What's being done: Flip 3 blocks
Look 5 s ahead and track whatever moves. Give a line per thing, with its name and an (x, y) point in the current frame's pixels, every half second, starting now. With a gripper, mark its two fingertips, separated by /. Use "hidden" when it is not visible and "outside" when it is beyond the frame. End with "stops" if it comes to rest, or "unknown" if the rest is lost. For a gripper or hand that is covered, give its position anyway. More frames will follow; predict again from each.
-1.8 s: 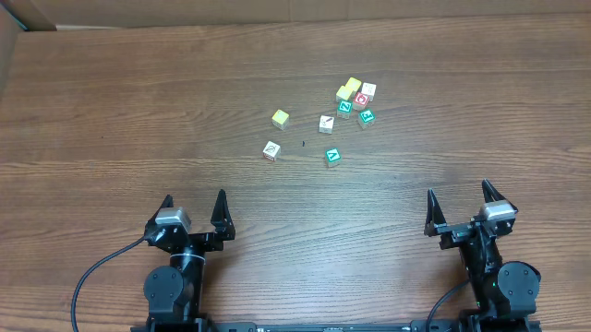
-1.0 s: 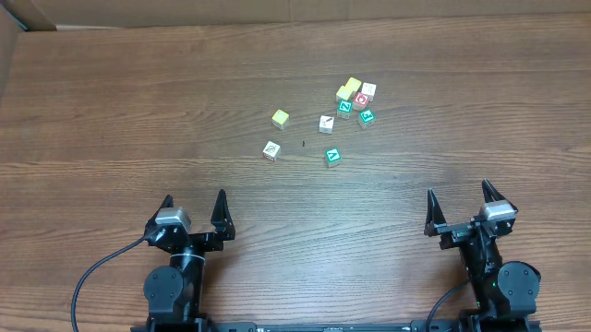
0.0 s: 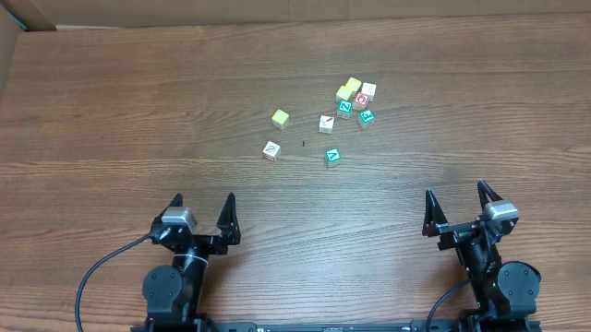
green V letter block: (332, 158) (332, 158) (332, 158) (332, 158) (332, 158) (332, 158) hidden hidden hidden (342, 199) (326, 214)
robot's left gripper: (184, 196)/(229, 196) (181, 190)/(230, 194) (187, 163)/(236, 168) (198, 170)/(244, 166) (223, 173)/(239, 170) (204, 184)/(248, 175) (191, 185)/(234, 172) stops
robot's right gripper: (429, 191)/(477, 182) (435, 191)/(484, 181) (441, 188)/(493, 173) (420, 151)/(465, 154) (377, 161)/(399, 163) (333, 156)/(359, 154) (324, 154)/(352, 150) (327, 155)/(343, 153) (330, 156)/(340, 154) (338, 187)/(349, 185) (316, 216)/(326, 214)

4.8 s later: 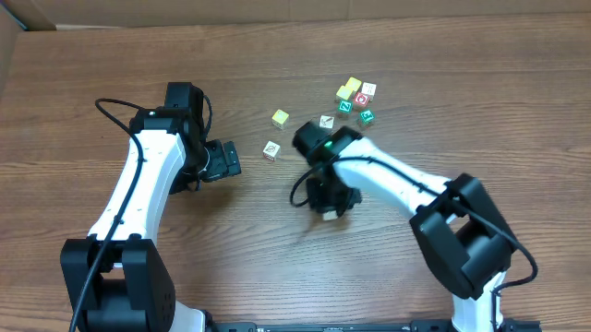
robot's left gripper: (191, 185)/(234, 172) (191, 185)/(234, 172) (191, 185)/(234, 172) (192, 173)/(234, 159) (192, 166)/(234, 152) stops
robot's right gripper: (324, 211)/(334, 209) (305, 215)/(337, 212) (304, 184)/(340, 185) (290, 166)/(330, 168) (306, 121)/(333, 127) (313, 119)/(338, 125) (317, 117)/(339, 122) (321, 123)/(337, 126) (324, 127)/(337, 128) (318, 160)/(342, 161) (312, 135)/(338, 138)

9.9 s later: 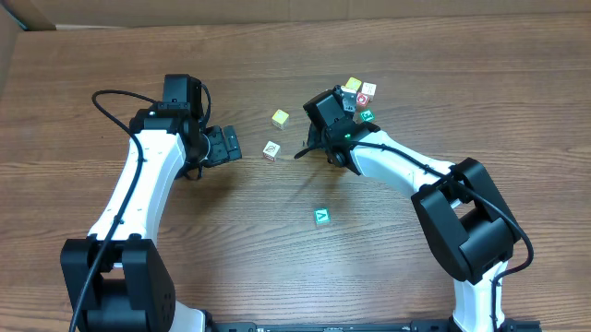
robot's right gripper: (319, 127)/(336, 130) (323, 126)/(342, 130) (323, 130)/(342, 133) (327, 137)/(341, 138) (335, 145)/(349, 146) (309, 169)/(322, 169) (294, 204)/(308, 202) (331, 135)/(356, 138) (329, 149)/(354, 149) (331, 150)/(350, 149) (331, 144)/(348, 143)

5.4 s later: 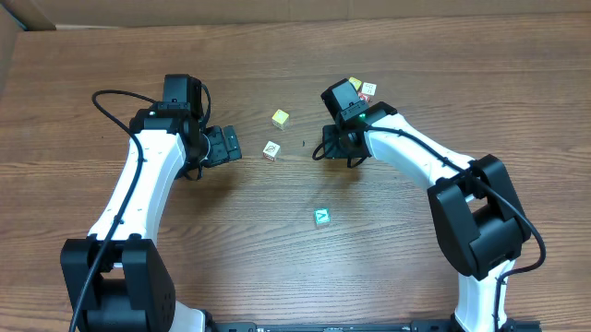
robot's right gripper: (329, 148)/(348, 147) (333, 148)/(345, 147) (334, 148)/(345, 148) (334, 150)/(346, 149) (332, 151)/(349, 149) (335, 150)/(346, 149) (337, 152)/(347, 151) (339, 155)/(349, 154) (340, 151)/(350, 151) (340, 155)/(350, 154) (341, 159)/(351, 158)

